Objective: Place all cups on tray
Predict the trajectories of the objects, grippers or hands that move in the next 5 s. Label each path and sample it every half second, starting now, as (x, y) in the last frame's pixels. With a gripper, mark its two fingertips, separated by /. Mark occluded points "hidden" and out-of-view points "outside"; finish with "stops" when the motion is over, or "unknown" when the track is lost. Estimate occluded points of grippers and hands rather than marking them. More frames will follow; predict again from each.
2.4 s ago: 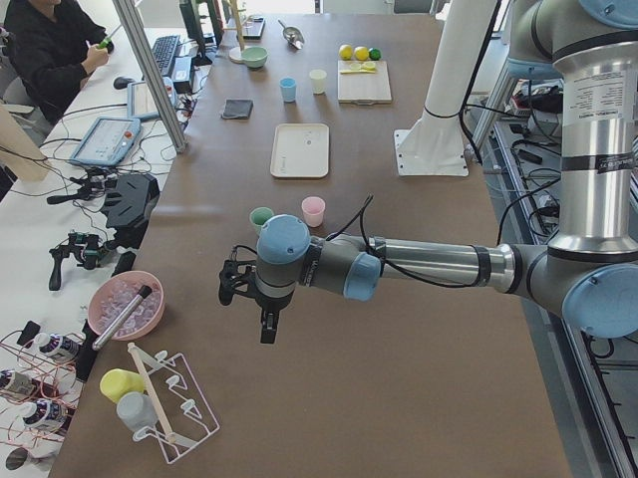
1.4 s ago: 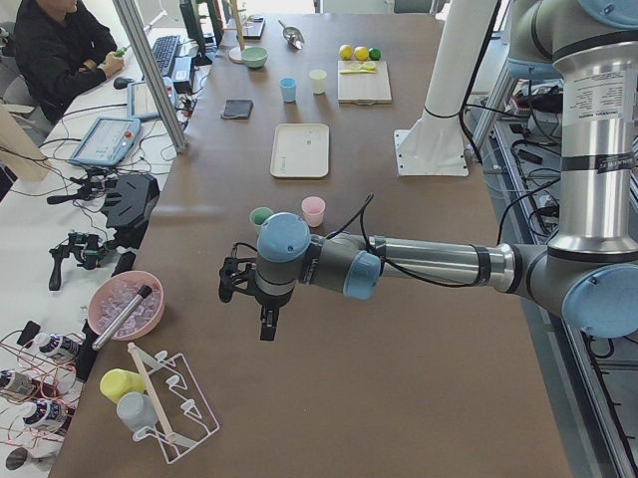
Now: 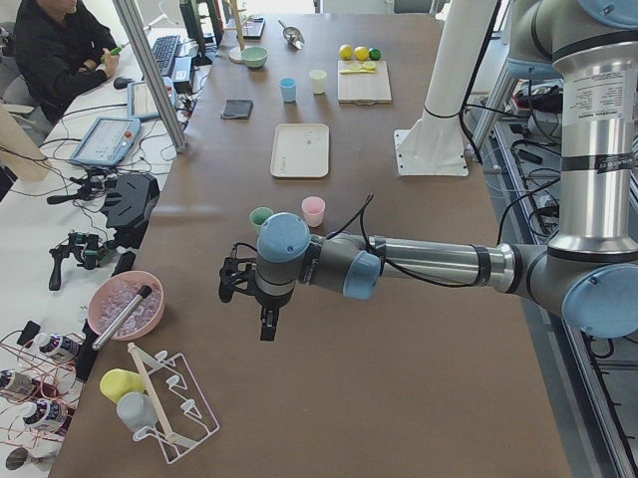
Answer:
pink cup: (313, 211) hidden hidden hidden hidden (313, 211) (313, 211) (313, 211) (313, 211) (315, 204) (316, 195)
robot's left gripper: (266, 333)/(271, 297) (266, 331)/(271, 295) (261, 317)/(268, 282) (255, 272)/(263, 241) (265, 234)/(272, 207) (270, 227)/(273, 203) (299, 216)/(299, 194) (309, 220)/(309, 199) (315, 226)/(316, 207) (315, 225)/(315, 218) (318, 210)/(318, 209)
robot's right gripper: (316, 7)/outside (315, 7)/outside (315, 7)/outside (314, 5)/outside (312, 6)/outside (308, 14)/(310, 7) (305, 19)/(308, 12) stops

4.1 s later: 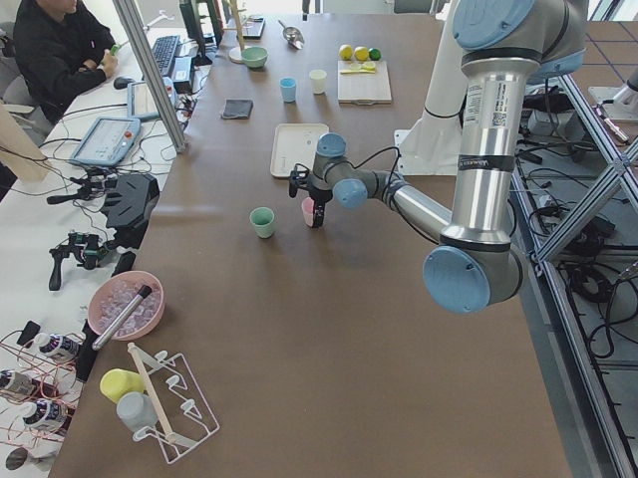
pink cup: (313, 211) (315, 202) (317, 194) (316, 180) (314, 166) (312, 152) (313, 151) (314, 152) stops
robot's left gripper: (315, 227)/(316, 208) (315, 223)/(315, 218) (318, 205)/(318, 205) (311, 164)/(310, 163) (313, 152)/(313, 152) (313, 154)/(313, 154) (316, 159)/(316, 158) (316, 159)/(316, 159) (316, 159)/(316, 158) (317, 161)/(314, 153) (318, 162)/(314, 145)
robot's right gripper: (305, 21)/(307, 14) (305, 21)/(307, 14) (305, 20)/(307, 14) (302, 23)/(304, 17) (300, 36)/(302, 28) (301, 44)/(303, 36) (302, 48)/(304, 40) (304, 52)/(305, 43) (307, 60)/(308, 50) (311, 65)/(311, 56) (315, 71)/(315, 61)

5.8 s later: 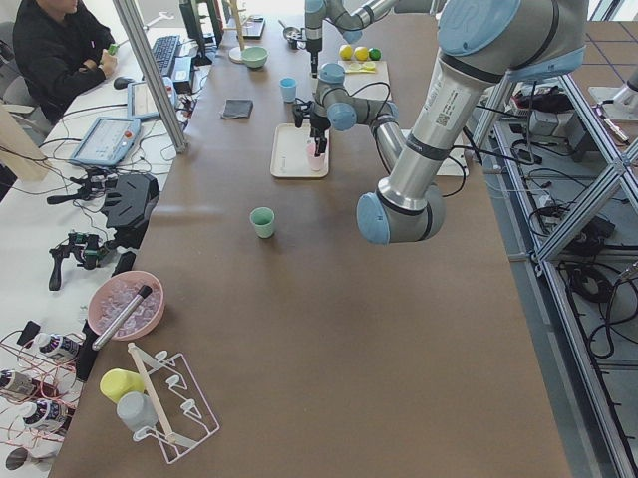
green cup: (262, 222) (262, 222) (262, 222) (262, 222) (262, 222) (262, 222) (262, 222) (262, 222) (262, 222) (262, 221) (261, 205)
pale yellow cup: (318, 82) (315, 82) (312, 84) (310, 86) (310, 97) (311, 111) (312, 120) (314, 123) stops
robot's left gripper: (316, 157)/(312, 139) (308, 149)/(306, 130) (285, 156)/(286, 137) (264, 179)/(270, 160) (256, 188)/(262, 169) (249, 197)/(255, 177) (247, 200)/(254, 180) (243, 216)/(250, 196) (247, 231)/(254, 210) (261, 234)/(267, 214) (266, 234)/(269, 221)
robot's right gripper: (314, 79)/(314, 74) (314, 75)/(314, 75) (310, 64)/(310, 64) (309, 75)/(309, 74) (309, 100)/(309, 99) (310, 112)/(310, 112) (313, 117)/(313, 117) (313, 120)/(313, 116) (313, 114)/(315, 104) (310, 102)/(313, 92) (300, 85)/(305, 77)

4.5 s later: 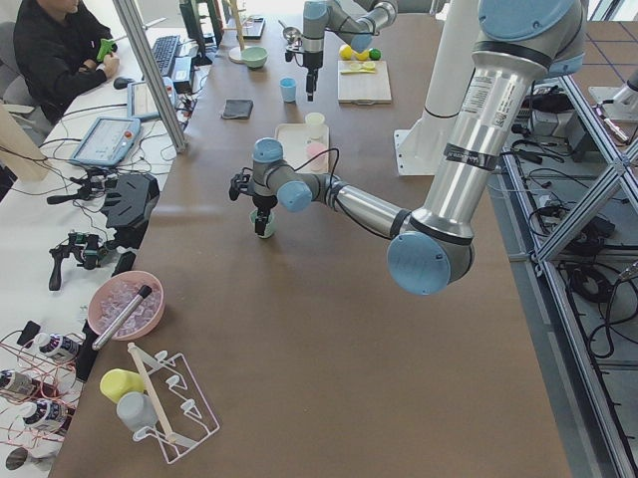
green cup: (262, 222) (261, 206) (260, 190) (258, 174) (275, 154) (279, 152) (282, 152) stops
robot's left gripper: (260, 234)/(267, 214) (266, 234)/(270, 221) (261, 216)/(261, 215) (258, 182)/(258, 181) (274, 160)/(274, 160) (283, 160)/(283, 160) (286, 160)/(286, 159) (286, 159)/(286, 159) (285, 160)/(286, 151) (283, 158)/(283, 141) (281, 155)/(282, 138)
robot's right gripper: (310, 102)/(313, 93) (301, 86)/(305, 77) (290, 67)/(294, 59) (287, 60)/(290, 51) (284, 64)/(287, 54) (282, 61)/(285, 51) (281, 62)/(284, 51) (280, 64)/(282, 54) (284, 70)/(287, 59) (289, 82)/(291, 71) (290, 86)/(291, 78)

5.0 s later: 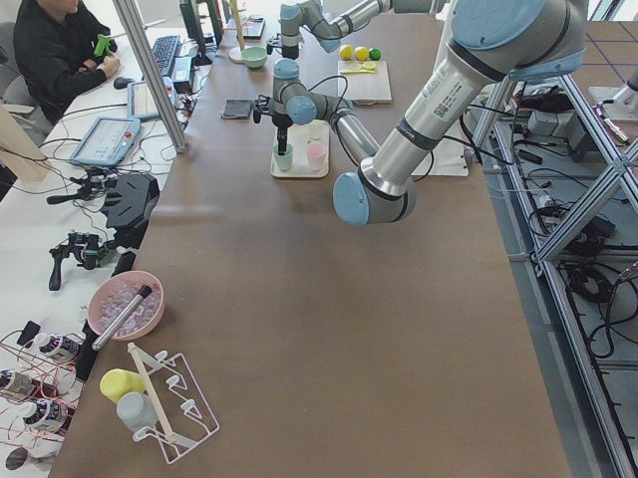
blue cup: hidden (292, 83) (290, 90) (287, 102) (283, 114) (284, 123) stops
robot's left gripper: (281, 155)/(281, 138) (275, 150)/(275, 132) (262, 166)/(265, 148) (248, 191)/(256, 171) (237, 212)/(248, 191) (235, 222)/(246, 200) (235, 225)/(246, 203) (238, 224)/(249, 201) (239, 244)/(252, 218) (234, 294)/(246, 261) (251, 335)/(258, 300)
robot's right gripper: (290, 86)/(291, 79) (291, 80)/(291, 80) (295, 76)/(295, 76) (286, 91)/(286, 90) (284, 105)/(284, 105) (287, 114)/(287, 114) (282, 116)/(285, 110) (278, 72)/(284, 63) (297, 31)/(299, 22) (309, 8)/(310, 0) (319, 5)/outside

